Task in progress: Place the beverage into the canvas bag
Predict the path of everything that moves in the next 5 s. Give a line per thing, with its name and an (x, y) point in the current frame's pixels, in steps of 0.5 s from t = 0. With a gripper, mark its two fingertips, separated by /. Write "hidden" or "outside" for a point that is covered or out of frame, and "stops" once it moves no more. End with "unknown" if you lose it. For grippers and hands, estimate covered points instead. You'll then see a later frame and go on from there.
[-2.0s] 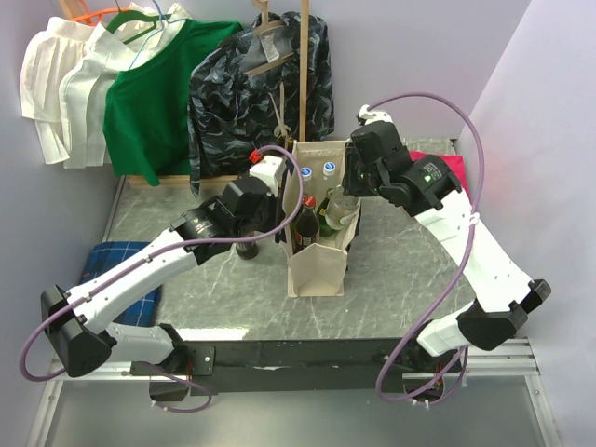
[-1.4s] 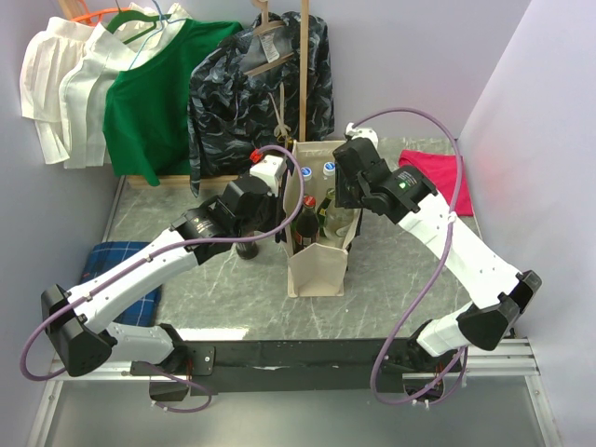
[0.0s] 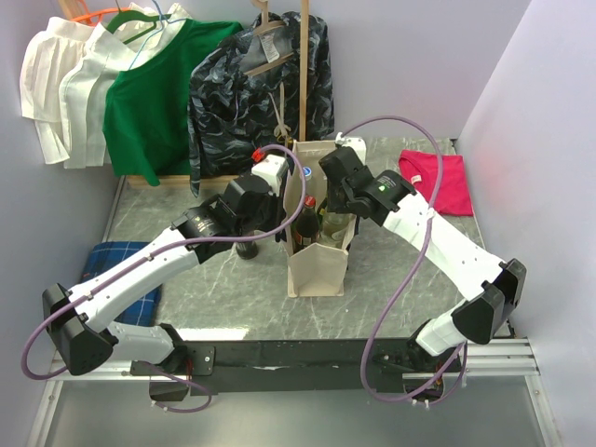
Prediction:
clear glass bottle: (335, 223) (334, 228) (332, 231) (331, 234) stops
robot's left gripper: (285, 214)/(285, 214) (286, 213)/(286, 213) (286, 213)/(286, 213) (286, 213)/(286, 213) (285, 213)/(285, 213) (284, 212)/(284, 212) (285, 209)/(287, 209) (287, 204)/(289, 205) (287, 204)/(289, 205) (287, 200)/(291, 201) (272, 192)/(282, 194)
robot's right gripper: (333, 202)/(344, 201) (331, 209)/(343, 208) (330, 213)/(341, 212) (328, 215)/(339, 214) (327, 217)/(338, 216) (326, 220)/(337, 219) (326, 220)/(337, 220) (326, 215)/(342, 215) (325, 213)/(342, 213) (324, 198)/(343, 199) (333, 184)/(355, 186)

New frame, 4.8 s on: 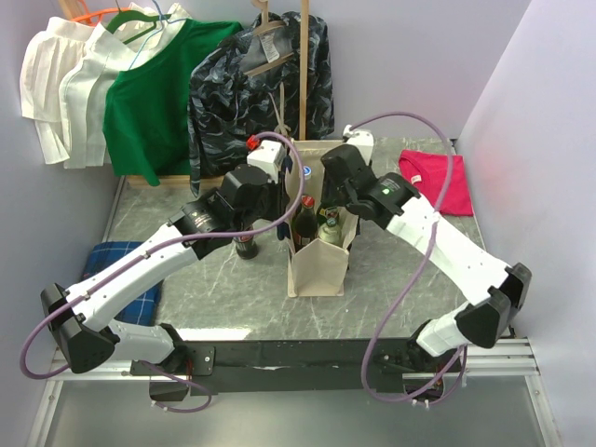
Coca-Cola glass bottle: (243, 232) (243, 232) (243, 232) (243, 232) (243, 232) (243, 232) (240, 234) (237, 236) (231, 218) (229, 202) (229, 193)
robot's left gripper: (280, 196)/(289, 198) (246, 185)/(261, 185) (217, 186)/(236, 183) (222, 192)/(240, 191) (229, 204)/(246, 203) (233, 206)/(242, 206) (233, 206)/(242, 206) (229, 207)/(239, 207) (223, 191)/(233, 192) (216, 170)/(227, 172) (216, 155)/(226, 157)
robot's right gripper: (328, 189)/(349, 191) (340, 182)/(364, 185) (343, 189)/(367, 192) (343, 194)/(368, 196) (344, 197)/(368, 200) (344, 199)/(368, 202) (343, 200)/(367, 203) (344, 204)/(368, 206) (349, 209)/(370, 211) (358, 216)/(363, 217) (361, 218)/(361, 218)

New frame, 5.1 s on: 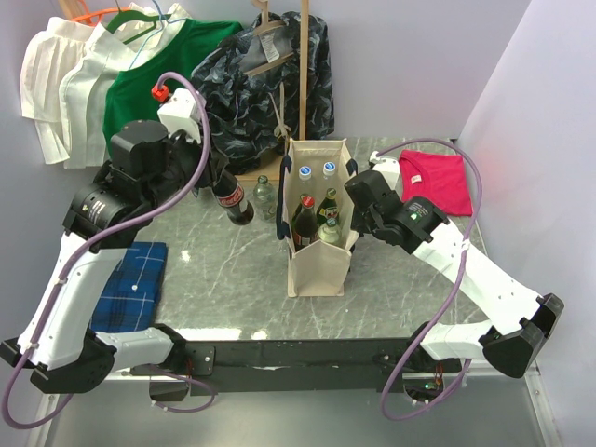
Coca-Cola glass bottle: (229, 192) (232, 192) (238, 190) (254, 189) (268, 192) (279, 194) (292, 203) (293, 207) (295, 218) (298, 225) (301, 237)
robot's left gripper: (216, 154)/(227, 157) (220, 154)/(231, 157) (224, 145)/(234, 149) (246, 137)/(255, 141) (261, 136)/(268, 140) (275, 134)/(282, 139) (291, 148)/(298, 153) (293, 153)/(301, 158) (298, 167)/(306, 172) (303, 177)/(311, 183) (309, 198)/(317, 204)

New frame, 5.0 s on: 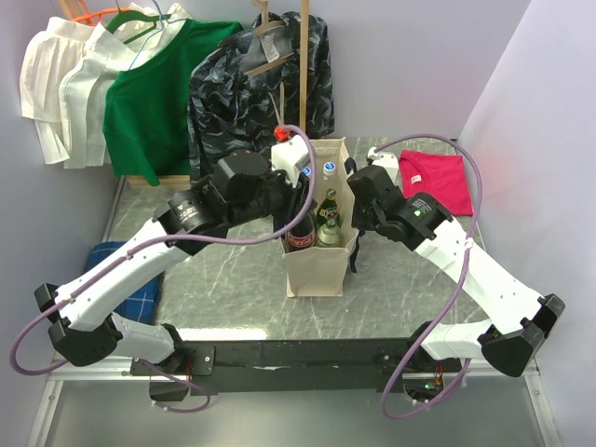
robot's left gripper: (309, 196)/(317, 203) (312, 209)/(319, 216) (308, 220)/(316, 226) (307, 220)/(316, 225) (307, 223)/(315, 228) (305, 226)/(314, 231) (303, 229)/(312, 233) (302, 229)/(311, 233) (303, 224)/(315, 229) (303, 222)/(315, 228) (299, 218)/(315, 226)

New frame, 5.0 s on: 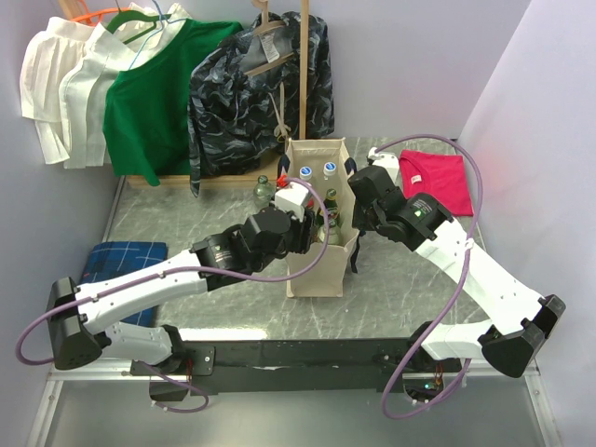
robot's left gripper: (300, 219)/(315, 227) (276, 202)/(304, 212) (238, 184)/(270, 187) (233, 176)/(263, 176) (232, 166)/(262, 164) (242, 176)/(268, 175) (248, 181)/(273, 180) (252, 185)/(274, 185) (256, 187)/(272, 186) (258, 186)/(271, 185) (259, 183)/(268, 183)
robot's right gripper: (360, 215)/(360, 215) (360, 215)/(360, 215) (357, 205)/(361, 205) (358, 204)/(363, 204) stops

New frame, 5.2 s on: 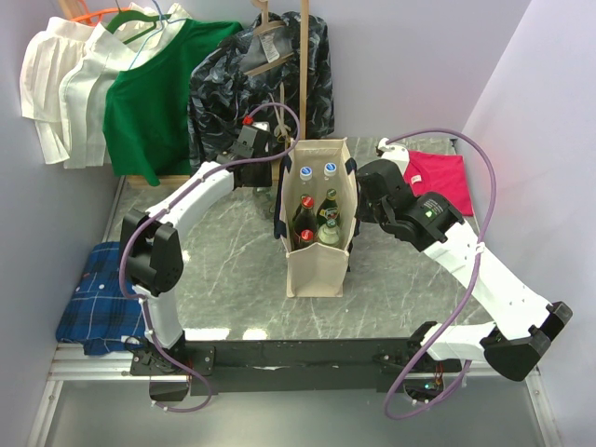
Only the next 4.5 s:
clear glass bottle with green cap: (264, 198) (260, 192) (252, 180) (242, 170) (246, 173) (257, 181) (279, 192) (309, 206) (325, 215) (330, 219)
robot's left gripper: (259, 183)/(268, 183) (256, 177)/(265, 178) (239, 156)/(250, 156) (232, 148)/(243, 149) (236, 152)/(246, 155) (245, 149)/(254, 153) (278, 158)/(286, 165) (317, 177)/(324, 184) (327, 174)/(334, 181) (333, 182)/(341, 189)
robot's right gripper: (360, 204)/(367, 205) (359, 205)/(366, 205) (357, 207)/(365, 208) (354, 209)/(364, 210) (351, 209)/(361, 210) stops

